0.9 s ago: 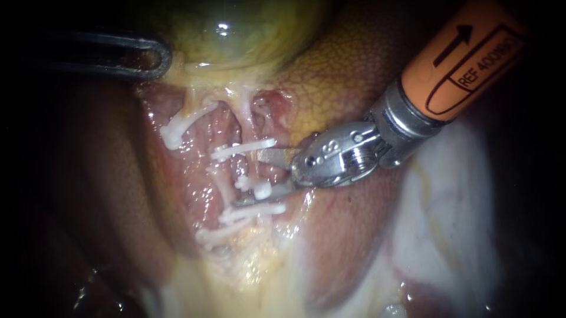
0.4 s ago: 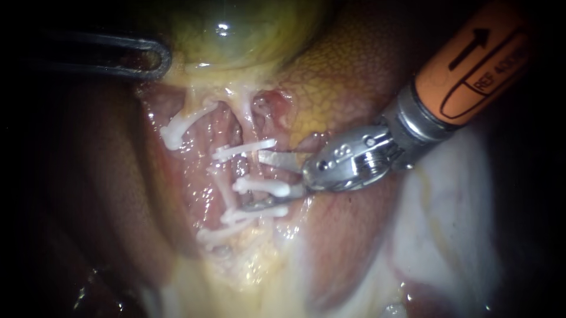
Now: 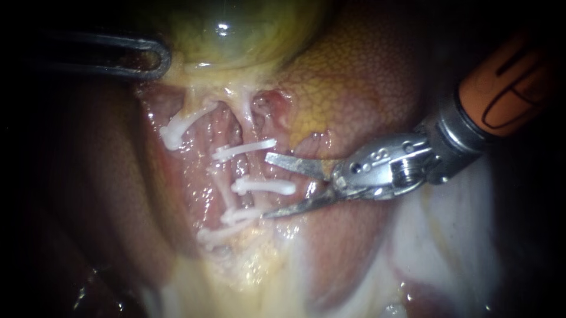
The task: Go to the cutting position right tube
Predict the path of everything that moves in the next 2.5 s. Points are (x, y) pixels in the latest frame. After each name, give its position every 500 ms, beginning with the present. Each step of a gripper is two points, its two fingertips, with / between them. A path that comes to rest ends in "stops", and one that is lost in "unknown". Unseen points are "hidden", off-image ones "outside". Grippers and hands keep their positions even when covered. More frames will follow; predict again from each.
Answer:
right gripper: (266, 157)/(263, 216) (271, 150)/(269, 201) (256, 151)/(250, 195) (222, 163)/(231, 205) (206, 165)/(220, 207) (190, 167)/(210, 209)

